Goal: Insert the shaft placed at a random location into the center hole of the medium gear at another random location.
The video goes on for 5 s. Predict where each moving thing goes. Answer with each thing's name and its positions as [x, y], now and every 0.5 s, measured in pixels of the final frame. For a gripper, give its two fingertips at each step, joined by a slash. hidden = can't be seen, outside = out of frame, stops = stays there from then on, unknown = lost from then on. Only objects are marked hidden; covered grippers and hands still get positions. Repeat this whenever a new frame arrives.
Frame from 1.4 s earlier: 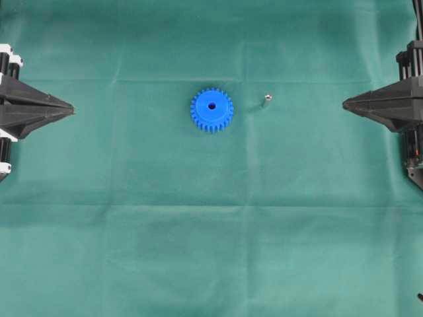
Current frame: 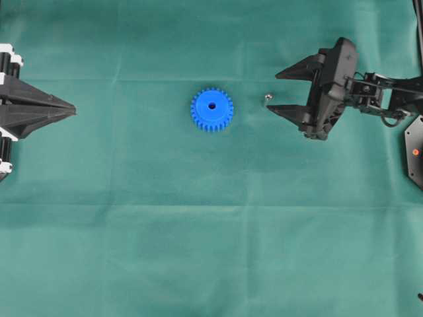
small metal shaft: [267, 101] [267, 101] [267, 99] [267, 96] [266, 91] [253, 91] [229, 92] [210, 93] stops
robot's right gripper: [265, 109]/[275, 73] [259, 110]/[268, 75] [262, 97]/[263, 92] [263, 94]/[264, 88] [263, 88]/[264, 82] [257, 88]/[259, 82] [213, 91]/[214, 86] [204, 92]/[205, 86] stops

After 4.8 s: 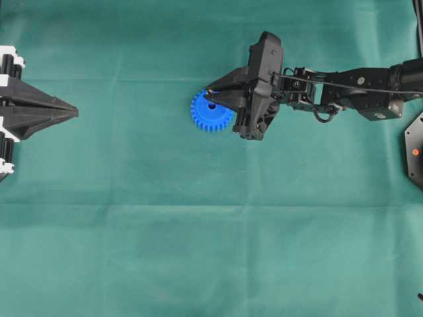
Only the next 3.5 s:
small metal shaft: [209, 95] [209, 98] [209, 100] [210, 102] [211, 104] stops
robot's right gripper: [203, 96]/[204, 90] [201, 93]/[203, 87] [202, 101]/[204, 95] [203, 103]/[204, 97] [204, 106]/[205, 100] [204, 106]/[205, 100] [200, 120]/[207, 84] [220, 113]/[227, 75]

